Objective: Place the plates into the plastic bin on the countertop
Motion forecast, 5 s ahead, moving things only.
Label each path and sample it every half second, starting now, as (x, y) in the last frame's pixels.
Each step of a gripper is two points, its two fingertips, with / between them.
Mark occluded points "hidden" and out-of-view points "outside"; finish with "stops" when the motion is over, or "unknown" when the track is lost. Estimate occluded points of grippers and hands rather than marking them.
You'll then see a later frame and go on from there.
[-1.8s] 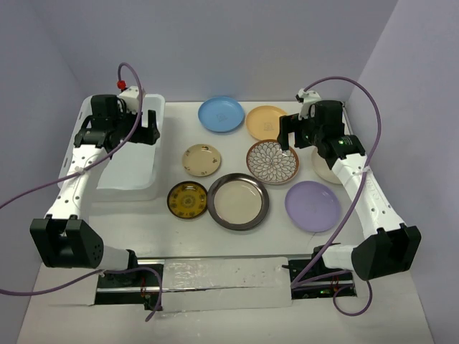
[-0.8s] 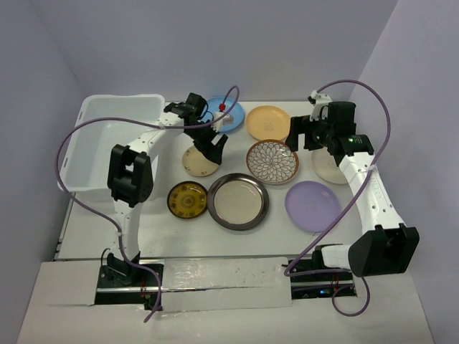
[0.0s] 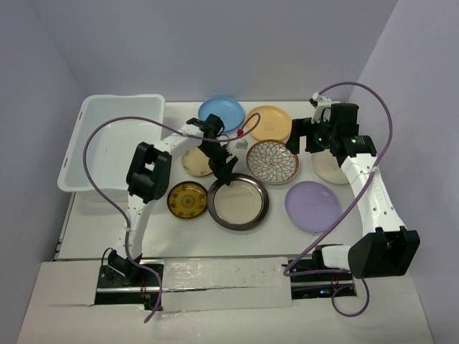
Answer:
metal-rimmed cream plate: (238, 201) (238, 206) (239, 199) (234, 176) (183, 128) (112, 101) (108, 132) (120, 151) (127, 156) (129, 160) (131, 163)
robot's left gripper: (225, 176)/(230, 185) (231, 185)/(231, 186) (229, 186)/(230, 187) (231, 145)/(231, 145) (174, 108)/(174, 108) (73, 82)/(73, 82) (83, 111)/(83, 111) (116, 132)/(116, 132) (120, 135)/(120, 135) (121, 141)/(122, 142) (118, 140)/(125, 147)

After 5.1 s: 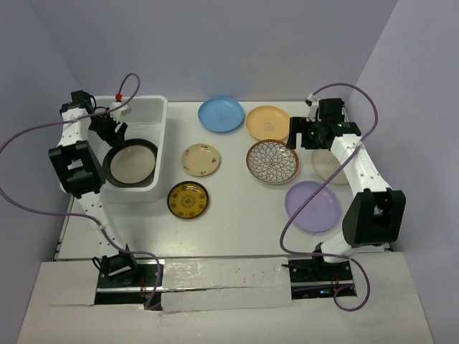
brown-rimmed flower pattern plate: (273, 161) (273, 161) (272, 161) (271, 161) (266, 160) (254, 155) (226, 177) (224, 185) (226, 185) (219, 181) (217, 181)
robot's left gripper: (116, 135)/(125, 144) (92, 65)/(117, 83) (111, 89)/(133, 105) (116, 93)/(137, 107) (129, 102)/(145, 112) (163, 117)/(173, 131) (200, 143)/(203, 156) (201, 144)/(203, 158) (202, 149)/(203, 163) (209, 157)/(210, 164) (209, 159)/(209, 159)
robot's right gripper: (288, 146)/(309, 146) (288, 156)/(303, 156) (290, 158)/(304, 160) (287, 161)/(296, 162) (285, 160)/(285, 160) (277, 147)/(278, 147) (242, 163)/(242, 162) (242, 170)/(242, 170) (244, 168)/(244, 168) (236, 162)/(236, 161) (236, 163)/(236, 163)

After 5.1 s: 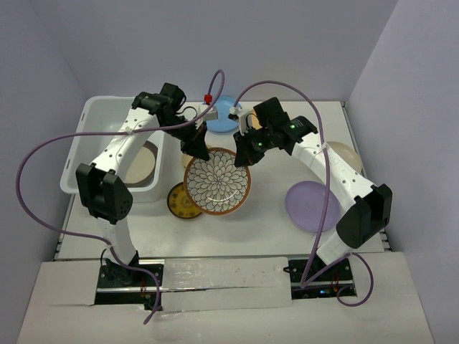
brown-rimmed flower pattern plate: (217, 181) (211, 180) (180, 142) (117, 124) (122, 148) (129, 157) (131, 161) stops
robot's left gripper: (209, 159)/(209, 159) (206, 158)/(206, 159) (164, 125)/(164, 125) (97, 111)/(97, 112) (104, 137)/(105, 137) (113, 144)/(118, 145) (107, 143)/(122, 147) (141, 114)/(154, 130) (162, 131)/(171, 145) (163, 131)/(172, 146) (164, 135)/(173, 148)
robot's right gripper: (236, 164)/(236, 163) (229, 166)/(235, 161) (234, 157)/(249, 149) (245, 150)/(260, 144) (244, 151)/(259, 144) (244, 151)/(259, 145) (247, 152)/(263, 144) (287, 179)/(294, 169) (293, 185)/(294, 175) (300, 188)/(299, 177) (303, 190)/(303, 188)

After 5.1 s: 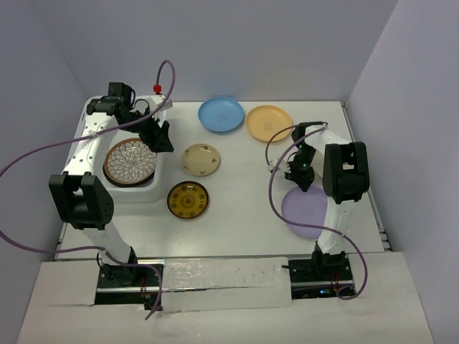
purple plate: (309, 212) (260, 176) (219, 160) (206, 156) (157, 137) (125, 135) (125, 154) (133, 158) stops
plain cream plate: (336, 163) (336, 163) (336, 163) (336, 163) (336, 163) (336, 163) (336, 163) (336, 163) (336, 162) (336, 161) (290, 153)
robot's left gripper: (165, 137)/(174, 149) (165, 131)/(178, 140) (192, 129)/(206, 137) (200, 138)/(200, 138) (137, 109)/(137, 109) (98, 129)/(98, 129) (102, 143)/(105, 143) (99, 147)/(113, 145) (100, 122)/(119, 123) (102, 118)/(122, 118) (138, 106)/(155, 111)
robot's right gripper: (304, 190)/(304, 190) (269, 145)/(269, 145) (233, 152)/(234, 151) (236, 153)/(237, 153) (255, 139)/(271, 139) (300, 154)/(321, 153) (309, 164)/(329, 159) (314, 168)/(329, 162) (312, 174)/(322, 169) (316, 171)/(316, 171) (271, 168)/(271, 168)

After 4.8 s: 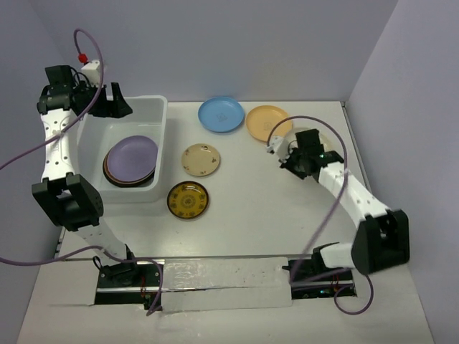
plain cream plate: (308, 149) (254, 161) (239, 167) (227, 167) (210, 156) (154, 124) (118, 135) (129, 152) (131, 158) stops
robot's left gripper: (114, 108)/(133, 110) (171, 110)/(186, 119) (198, 141)/(210, 150) (205, 149)/(213, 155) (203, 147)/(204, 147) (135, 111)/(136, 111) (97, 129)/(97, 129) (111, 146)/(112, 146) (102, 142)/(121, 141) (84, 101)/(110, 104) (90, 98)/(117, 102)
robot's right gripper: (295, 169)/(295, 169) (253, 187)/(253, 187) (245, 196)/(245, 196) (234, 195)/(234, 195) (235, 202)/(229, 180) (251, 175)/(259, 150) (263, 155)/(281, 138) (263, 154)/(281, 144) (278, 137)/(298, 136) (287, 118)/(303, 122) (288, 127)/(298, 131)

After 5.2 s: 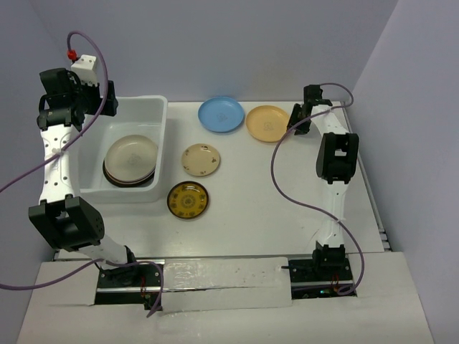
orange plate: (268, 123) (273, 127) (254, 131) (207, 142) (200, 150) (194, 145) (148, 133) (122, 150) (124, 162) (130, 158) (130, 158)
robot's left gripper: (91, 98)/(117, 102) (91, 99)/(117, 103) (112, 97)/(135, 101) (165, 107)/(180, 113) (173, 126)/(181, 130) (177, 133)/(177, 133) (117, 126)/(117, 126) (97, 150)/(97, 150) (95, 161)/(103, 159) (87, 159)/(108, 152) (85, 156)/(106, 148)
robot's right gripper: (287, 131)/(295, 134) (290, 130)/(290, 130) (304, 118)/(304, 118) (226, 133)/(226, 133) (226, 133)/(226, 133) (223, 130)/(224, 129) (225, 108)/(246, 108) (238, 117)/(250, 120) (236, 122)/(247, 126) (239, 122)/(245, 126) (242, 127)/(242, 127)

